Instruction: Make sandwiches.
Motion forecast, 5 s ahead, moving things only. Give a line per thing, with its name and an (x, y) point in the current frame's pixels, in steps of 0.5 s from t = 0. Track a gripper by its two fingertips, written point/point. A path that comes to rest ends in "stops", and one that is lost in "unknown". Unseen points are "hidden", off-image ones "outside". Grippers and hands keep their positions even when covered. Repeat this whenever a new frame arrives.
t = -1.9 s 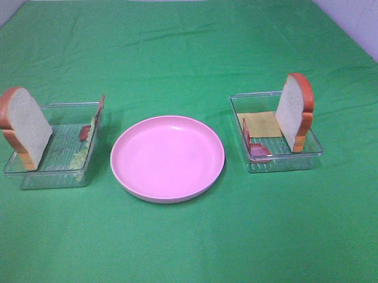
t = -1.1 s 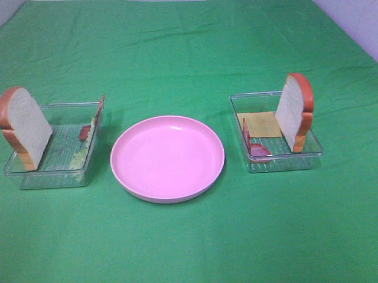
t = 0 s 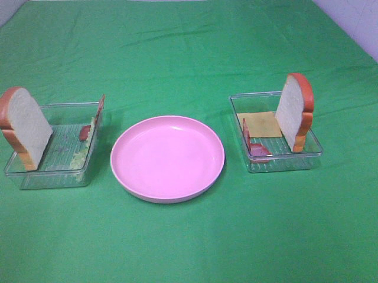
bread slice: (25, 128) (25, 128) (25, 128) (25, 128) (25, 128) (24, 121) (22, 85) (45, 48) (155, 86) (175, 137) (175, 148)
left gripper: outside outside outside (0, 112)/(21, 113) (1, 120)/(27, 121) (5, 112)/(25, 112) (2, 76)/(15, 73) (26, 42)/(38, 33) (136, 84)/(149, 75) (159, 134)/(172, 126) (148, 140)/(185, 126)

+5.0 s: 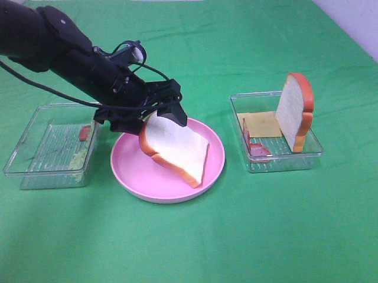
bread slice: (175, 148) (167, 159) stops
lettuce leaf: (83, 150) (83, 150) (83, 150) (83, 150) (98, 144) (133, 128) (169, 111) (186, 138) (167, 153) (160, 157) (160, 157)
left gripper: (148, 140)/(185, 126) (122, 105)/(165, 99) (73, 117)/(122, 120) (58, 133)/(99, 139) (89, 139)/(111, 142) (127, 123)/(141, 123) (165, 106)/(171, 105) (175, 133)/(181, 131) (153, 144)/(159, 143) (131, 134)/(170, 129) (87, 97)/(134, 98)

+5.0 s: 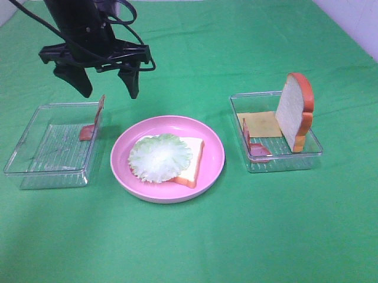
bacon strip: (93, 121) (93, 121) (93, 121) (93, 121) (120, 108) (160, 90) (186, 129) (170, 144) (160, 154) stops
left gripper: (87, 97)/(134, 98) (69, 93)/(115, 101) (80, 108)/(112, 115) (92, 111)/(103, 113) (121, 97)/(125, 97) (157, 76)/(162, 75) (175, 111)/(182, 110) (149, 120)/(173, 121) (112, 102)/(150, 110) (62, 40)/(105, 50) (35, 0)/(77, 3)

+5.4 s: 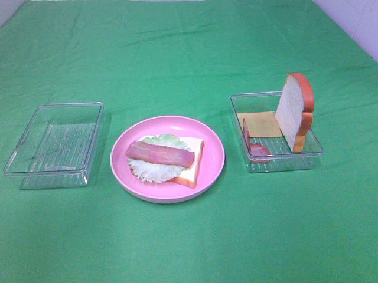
bacon strip: (253, 144) (253, 144) (253, 144) (253, 144) (253, 144) (253, 144) (254, 144) (252, 131) (235, 110) (188, 99) (156, 116)
right gripper: outside outside outside outside (252, 106)/(291, 98) (245, 122)/(274, 118) (243, 131)/(257, 130) (247, 119)/(252, 118) (235, 94)/(239, 95) (185, 74)/(189, 77) (146, 90)/(150, 93)

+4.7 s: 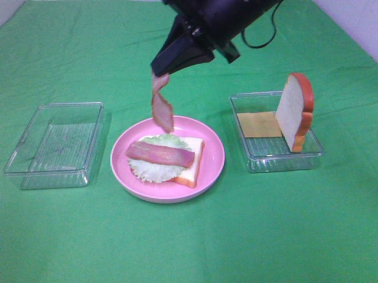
bacon strip: (161, 101) (151, 129) (151, 147) (154, 155) stops
right gripper: (153, 72)/(157, 75) (140, 106)/(143, 109) (161, 121)/(185, 119) (199, 113)/(230, 102) (236, 97)/(267, 80) (242, 109)/(274, 99) (245, 119)/(275, 107) (248, 127)/(274, 113) (251, 130)/(273, 112) (254, 133)/(273, 110) (253, 132)/(272, 108)

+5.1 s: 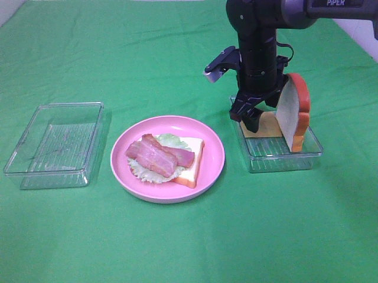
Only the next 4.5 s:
yellow cheese slice: (259, 124) (259, 124) (259, 124) (259, 124) (259, 124) (260, 121) (261, 116) (261, 111) (242, 103) (189, 116)
bread slice: (292, 112) (294, 112) (299, 111) stops
right gripper: (253, 132)/(272, 107) (253, 121)/(265, 97) (275, 120)/(287, 96) (257, 125)/(266, 103) (254, 132)/(260, 111) (256, 130)/(260, 114) (257, 127)/(260, 116) (257, 125)/(259, 119) (238, 108)/(241, 104) (185, 117)/(188, 114)

